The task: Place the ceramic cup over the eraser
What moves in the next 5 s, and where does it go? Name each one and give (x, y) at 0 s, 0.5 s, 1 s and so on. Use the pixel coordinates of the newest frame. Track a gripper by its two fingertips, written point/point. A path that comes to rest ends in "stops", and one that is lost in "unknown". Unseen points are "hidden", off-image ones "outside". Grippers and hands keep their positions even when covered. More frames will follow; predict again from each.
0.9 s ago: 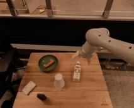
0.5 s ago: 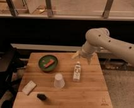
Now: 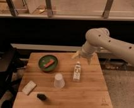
white cup: (59, 81) (59, 81) (59, 81) (59, 81) (59, 81) (59, 81) (59, 81) (59, 81) (59, 80) (60, 77) (60, 73)
robot's right gripper: (73, 60)/(88, 64) (73, 60)/(88, 64) (73, 60)/(88, 64) (71, 61)/(86, 65) (62, 67)/(77, 70) (55, 74)/(70, 74) (52, 78)/(67, 76) (51, 82)/(66, 80) (55, 82)/(63, 81) (60, 79)/(61, 79) (60, 73)/(60, 73)

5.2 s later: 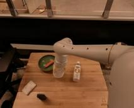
white cup: (59, 71) (55, 71) (51, 73) (48, 76) (46, 76) (43, 79) (43, 82) (42, 86) (40, 92) (40, 94) (43, 96)
robot's right gripper: (59, 72)/(60, 72) (57, 71)/(57, 71) (54, 73)/(55, 73) (52, 76)/(52, 76) (50, 77)/(51, 76) (47, 79)/(48, 79) (48, 81)/(48, 80) (46, 85)/(47, 84) (44, 91)/(45, 90) (42, 97)/(48, 90) (39, 100)/(52, 87)

